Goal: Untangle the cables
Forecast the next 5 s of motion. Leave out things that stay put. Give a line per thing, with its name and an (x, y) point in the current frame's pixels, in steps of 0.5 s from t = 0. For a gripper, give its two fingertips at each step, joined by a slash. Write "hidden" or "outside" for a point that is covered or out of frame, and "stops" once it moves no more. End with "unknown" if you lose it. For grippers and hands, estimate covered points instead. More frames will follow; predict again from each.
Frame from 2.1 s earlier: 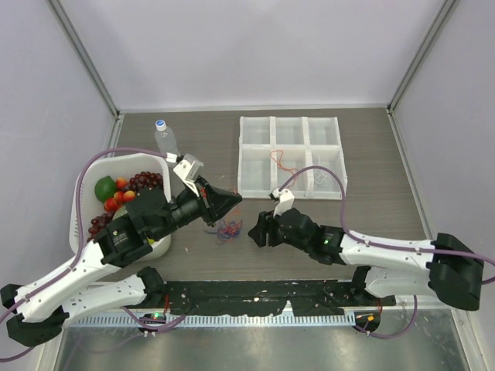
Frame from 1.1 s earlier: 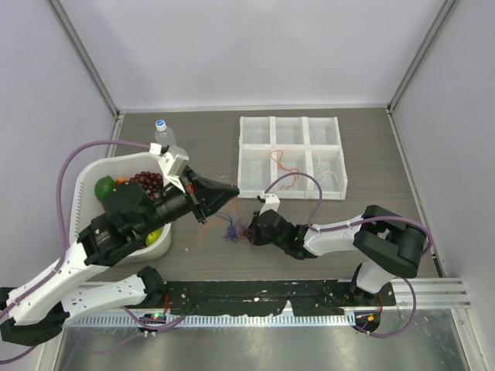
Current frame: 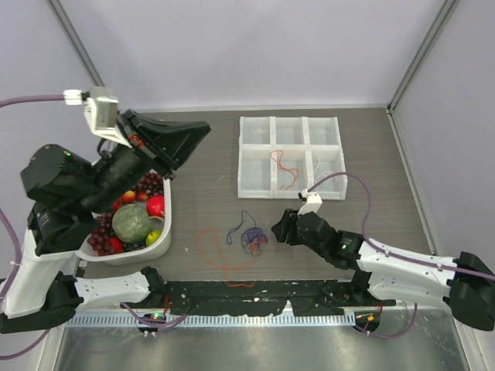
orange cable: (227, 257) (229, 258) (233, 261) (235, 261) (234, 261) (235, 261) (238, 262) (238, 256) (227, 242) (230, 221) (230, 210)
dark purple cable: (248, 233) (251, 234) (253, 233) hidden (254, 233) (255, 235) (255, 235) (252, 237) (249, 224) (247, 222) (237, 220)
blue cable: (251, 239) (251, 239) (253, 238) hidden (254, 238) (255, 238) (255, 239) (252, 244) (245, 234) (247, 229) (238, 226)
robot's left gripper: (213, 124)/(213, 125) (236, 213)/(247, 218) (245, 246)/(258, 252) (258, 254)/(264, 256) (250, 252)/(262, 257) (253, 257)/(260, 259) (266, 261)/(266, 261) (256, 251)/(256, 251) (251, 206)/(252, 206) (235, 166)/(235, 166) (241, 171)/(241, 171)
robot's right gripper: (273, 228)/(285, 228) (268, 234)/(278, 233) (267, 235)/(277, 234) (268, 236)/(278, 235) (268, 236)/(278, 236) (267, 236)/(277, 236) (266, 236)/(276, 236) (255, 240)/(266, 239) (253, 234)/(255, 234) (291, 226)/(304, 229) (258, 225)/(269, 217)

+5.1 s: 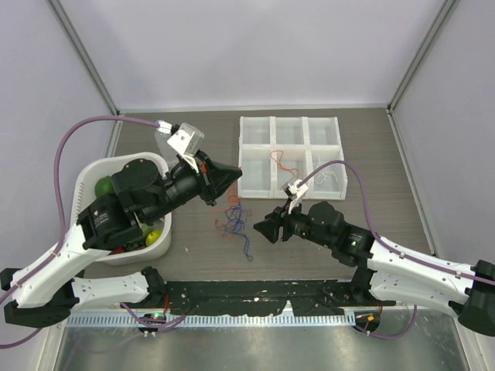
orange cable: (230, 209) (235, 213) (233, 212) (216, 199) (217, 199) (224, 201) (220, 190) (192, 196) (227, 208) (212, 233) (218, 241)
dark purple cable: (236, 220) (244, 227) (239, 223) (236, 222) (231, 225) (236, 223) (247, 238) (282, 241) (290, 235) stops
blue cable: (237, 226) (244, 230) (240, 224) (243, 232) (242, 233) (245, 236) (251, 237) (289, 239) (299, 235) (301, 233) (303, 231)
robot's left gripper: (241, 171)/(241, 171) (239, 168)/(239, 169) (235, 164)/(236, 164) (215, 154)/(215, 154) (223, 156)/(223, 156) (224, 152)/(224, 153) (211, 148)/(212, 149) (198, 145)/(199, 145) (240, 172)/(241, 173) (223, 218)/(224, 218) (211, 219)/(232, 223)
robot's right gripper: (255, 225)/(265, 216) (239, 217)/(250, 207) (242, 210)/(242, 210) (259, 229)/(263, 227) (224, 229)/(233, 217) (224, 217)/(234, 207) (248, 220)/(248, 220) (296, 225)/(297, 225) (289, 213)/(310, 214) (270, 225)/(289, 222) (263, 221)/(281, 218)

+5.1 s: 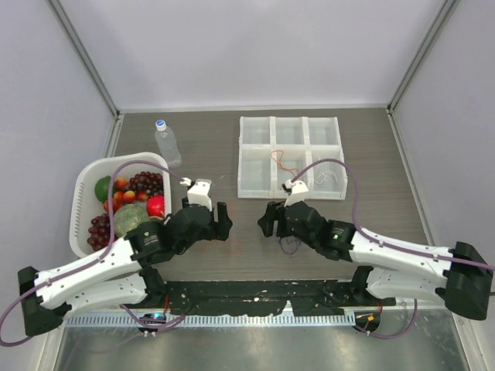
orange cable: (219, 242) (219, 242) (220, 240) (226, 226) (236, 199) (263, 163) (270, 162) (284, 165) (289, 166) stops
robot's left gripper: (210, 218)/(231, 222) (186, 207)/(209, 211) (181, 206)/(204, 211) (182, 206)/(206, 211) (188, 205)/(212, 210) (192, 205)/(216, 211) (190, 206)/(213, 211) (189, 208)/(211, 214) (194, 209)/(217, 216) (198, 209)/(221, 216) (202, 214)/(225, 223)
robot's right gripper: (259, 222)/(277, 218) (219, 225)/(236, 221) (203, 239)/(218, 232) (215, 233)/(216, 233) (247, 191)/(248, 191) (297, 156)/(297, 156) (289, 156)/(290, 156) (285, 163)/(286, 163) (283, 167)/(290, 168) (280, 139)/(297, 140) (284, 132)/(292, 131)

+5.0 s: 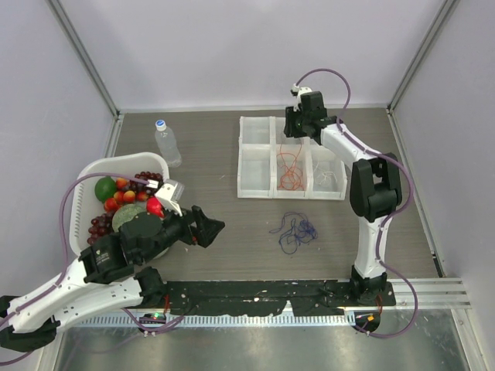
dark purple cable: (292, 233) (292, 233) (292, 233) (292, 233) (292, 233) (292, 232) (290, 231) (276, 216) (228, 180) (204, 196) (248, 224)
blue cable: (303, 231) (303, 231) (303, 231) (303, 231) (303, 231) (300, 233) (296, 236) (290, 229) (303, 225) (308, 225) (308, 225)
robot's left gripper: (202, 214)/(225, 222) (207, 218)/(229, 226) (217, 227)/(237, 232) (217, 232)/(238, 235) (247, 229)/(264, 232) (268, 223)/(285, 230) (274, 228)/(275, 228) (274, 212)/(274, 212) (205, 162)/(205, 163) (196, 166)/(197, 167) (231, 202)/(232, 202)
robot's right gripper: (284, 132)/(292, 131) (289, 151)/(289, 151) (285, 170)/(286, 170) (286, 164)/(307, 165) (297, 212)/(308, 214) (296, 225)/(305, 227) (291, 226)/(300, 229) (286, 223)/(297, 228) (314, 221)/(320, 225) (325, 215)/(334, 220) (293, 216)/(306, 217)

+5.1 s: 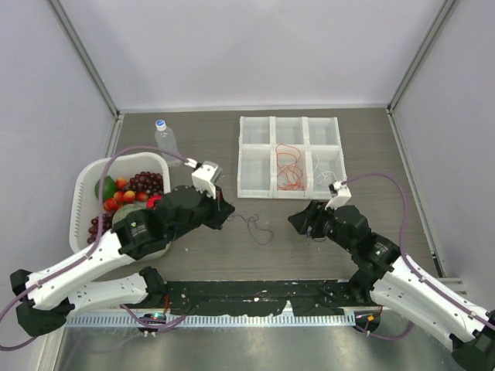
dark purple cable: (252, 227) (252, 236) (242, 248) (242, 248) (242, 247) (243, 241) (240, 223) (251, 219) (250, 229) stops
robot's left gripper: (233, 207)/(234, 207) (246, 230)/(250, 231) (234, 219)/(254, 227) (206, 208)/(226, 216) (207, 211)/(229, 219) (209, 212)/(230, 220) (202, 208)/(225, 216) (200, 209)/(222, 218) (199, 209)/(221, 218) (202, 211)/(224, 220) (206, 213)/(227, 222)
robot's right gripper: (289, 219)/(302, 219) (266, 236)/(280, 233) (259, 229)/(276, 225) (241, 223)/(260, 216) (233, 237)/(248, 228) (243, 229)/(243, 229) (259, 198)/(259, 198) (258, 180)/(258, 180) (231, 216)/(249, 211) (245, 226)/(266, 217) (240, 229)/(257, 219)

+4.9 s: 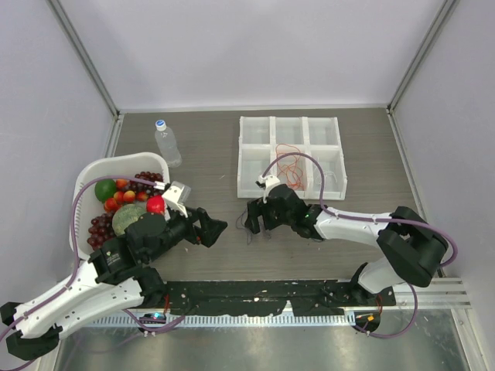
dark purple cable: (252, 225) (252, 226) hidden (251, 227) (253, 215) (259, 161) (258, 159) (255, 171) stops
robot's left gripper: (205, 213)/(227, 222) (206, 213)/(228, 223) (207, 214)/(228, 224) (207, 214)/(228, 223) (205, 213)/(226, 223) (204, 213)/(225, 223) (203, 214)/(224, 224) (205, 215)/(226, 225) (210, 216)/(231, 226) (226, 217)/(247, 226) (236, 221)/(256, 228)
robot's right gripper: (246, 225)/(264, 216) (235, 234)/(248, 224) (243, 234)/(258, 225) (254, 237)/(260, 233) (257, 227)/(258, 227) (263, 164)/(263, 164) (261, 152)/(262, 152) (258, 171)/(259, 171) (255, 170)/(272, 168) (299, 205)/(316, 207) (305, 233)/(309, 234)

